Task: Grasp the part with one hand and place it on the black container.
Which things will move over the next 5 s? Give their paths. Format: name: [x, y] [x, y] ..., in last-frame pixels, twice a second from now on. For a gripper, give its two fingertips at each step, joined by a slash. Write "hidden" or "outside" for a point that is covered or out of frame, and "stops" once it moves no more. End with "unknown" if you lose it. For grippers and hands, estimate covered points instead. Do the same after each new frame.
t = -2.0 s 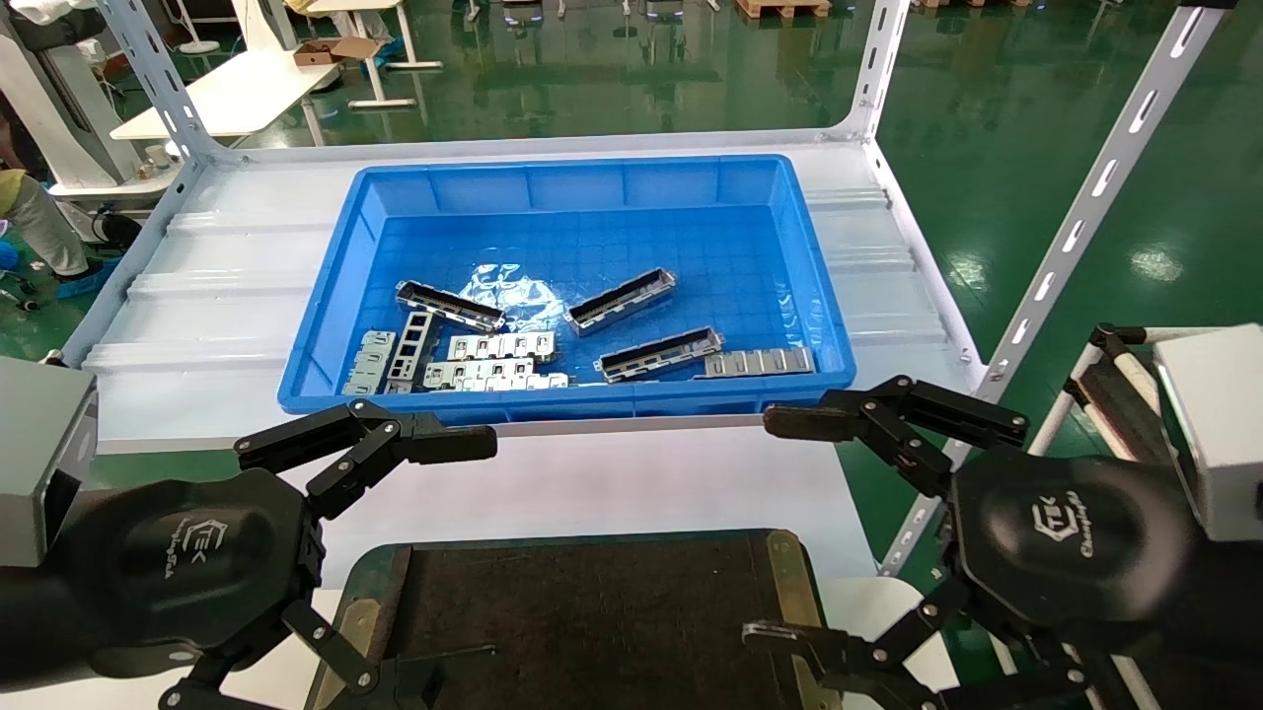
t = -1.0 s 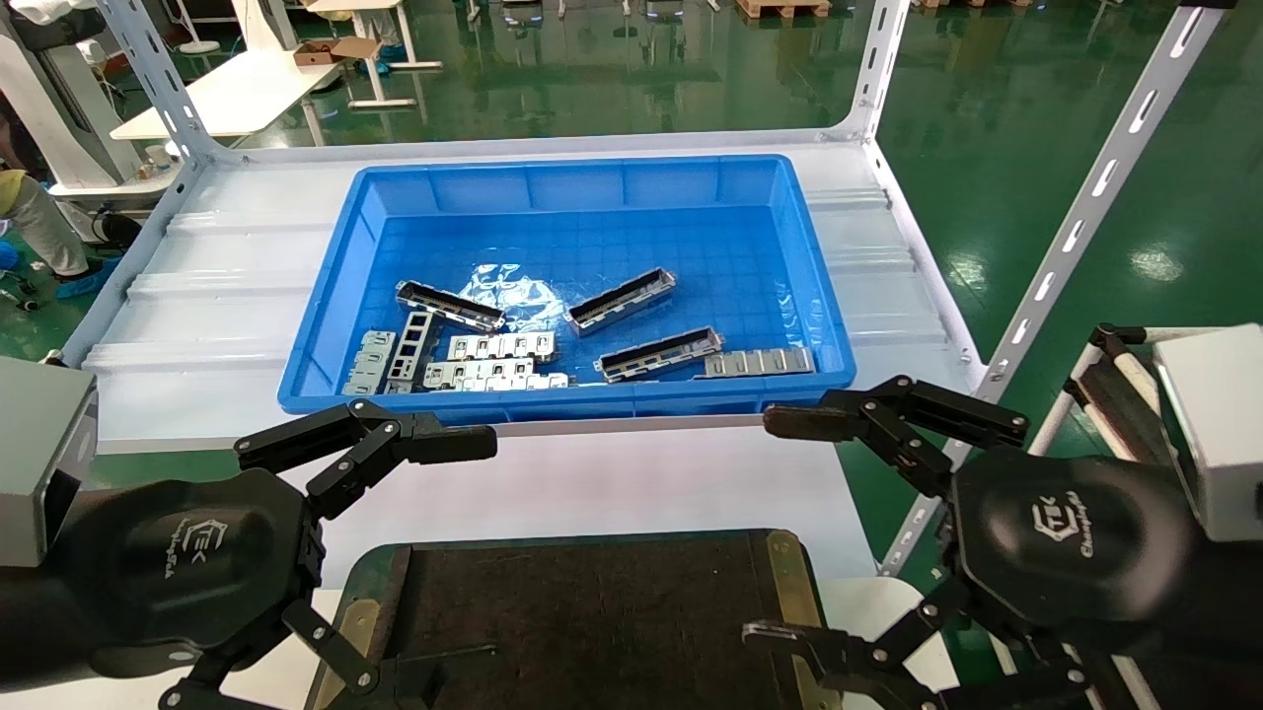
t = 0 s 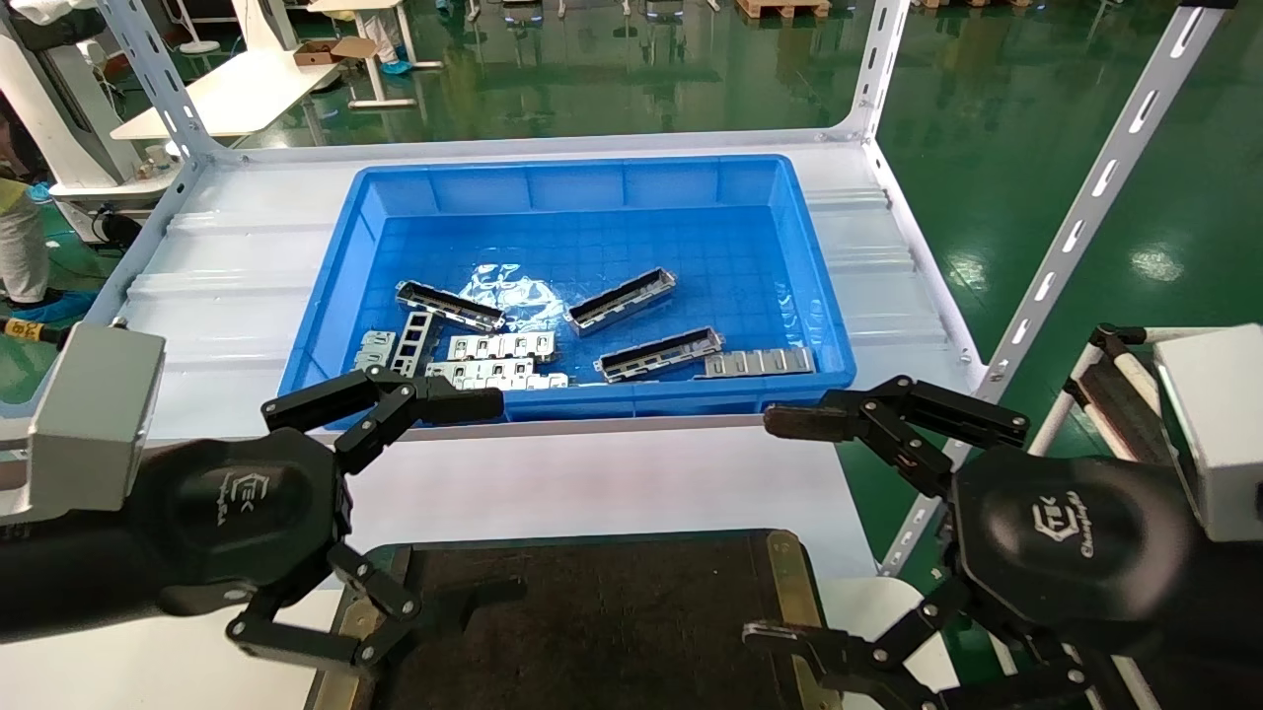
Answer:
silver metal cage part: [620, 300] [620, 300] [620, 300] [620, 300] [620, 300] [620, 300] [620, 300] [620, 300] [620, 285] [616, 223] [626, 222]
robot's left gripper: [508, 559]/[492, 415] [576, 424]/[539, 323] [632, 338]/[585, 263] [660, 297]/[611, 237] [650, 306]/[603, 252] [648, 316]/[600, 264] [644, 322]/[600, 279] [629, 317]/[602, 291] [619, 290]/[606, 278] [611, 229]/[599, 217] [608, 172]/[596, 156]
robot's right gripper: [827, 615]/[830, 447] [827, 615]/[830, 447] [827, 615]/[830, 447] [827, 615]/[830, 447] [827, 615]/[830, 447] [827, 615]/[830, 448] [820, 604]/[824, 453] [803, 570]/[807, 475] [794, 536]/[796, 503] [794, 523]/[794, 515] [794, 523]/[794, 515]

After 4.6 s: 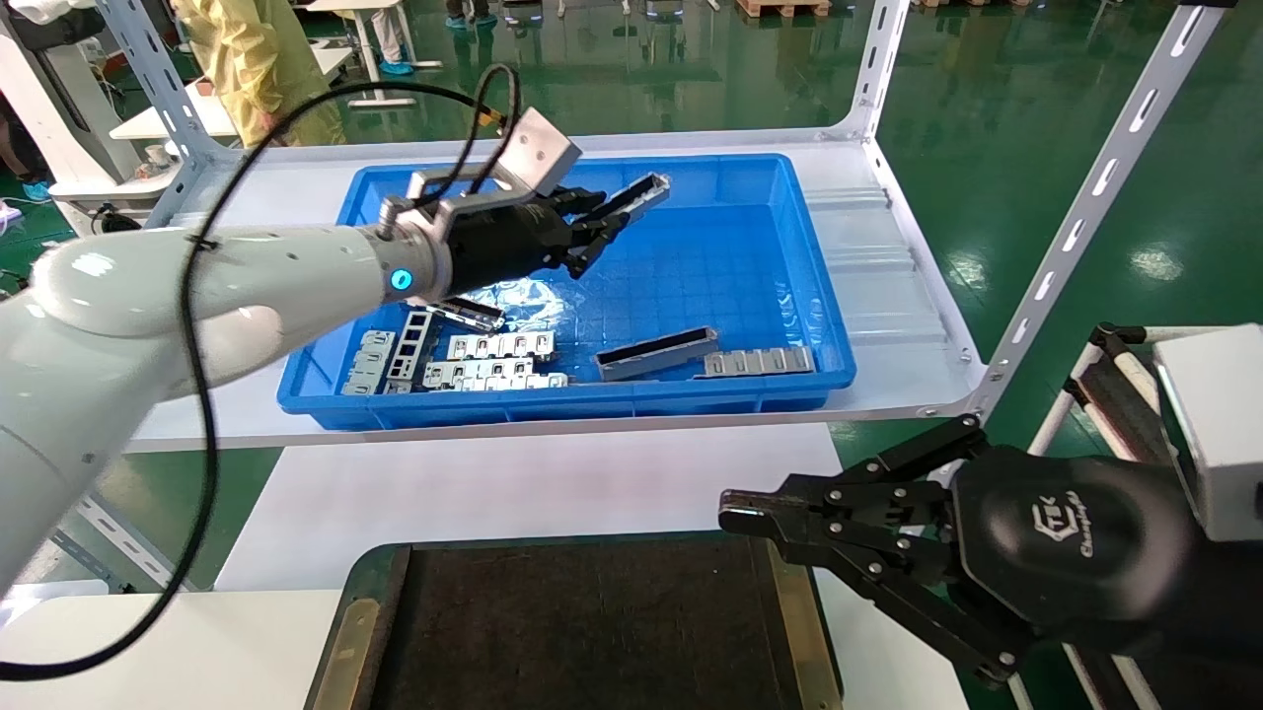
silver metal cage part: [616, 209] [628, 225] [641, 241] [655, 366] [670, 518] [673, 619] [645, 596] [633, 573] [642, 581] [650, 589] [653, 596]
robot's left gripper: [610, 216]/[598, 203] [608, 167]/[596, 150] [615, 235]/[604, 214] [627, 386]/[616, 365] [643, 543]/[633, 523] [660, 632]/[649, 614] [637, 605]/[623, 594] [631, 577]/[615, 572] [635, 592]/[620, 589] [645, 596]/[630, 596] [648, 601]/[632, 603]

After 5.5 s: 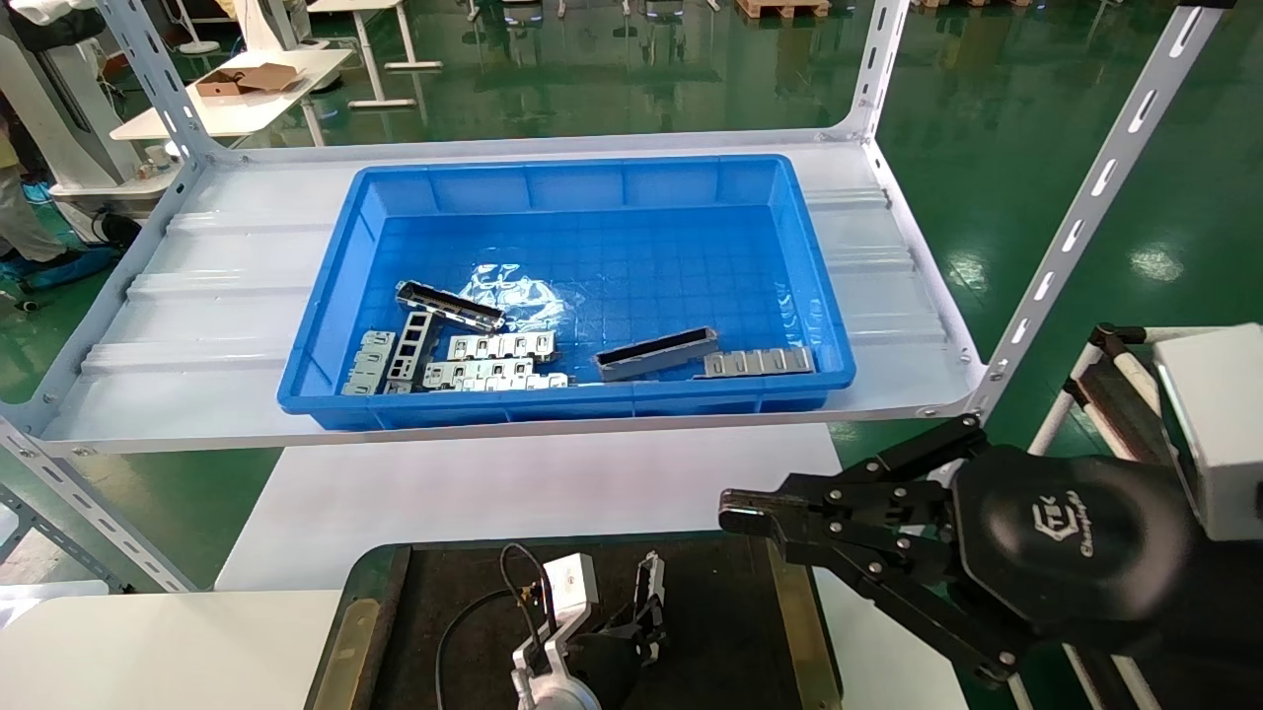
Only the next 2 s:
robot's left gripper: [643, 608]/[629, 611] [647, 599]/[628, 602] [662, 579]/[625, 584] [648, 588]/[590, 577] [579, 612]/[522, 575]
robot's right gripper: [794, 523]/[794, 515] [794, 531]/[795, 508] [800, 563]/[804, 481] [817, 599]/[821, 457] [827, 614]/[830, 448]

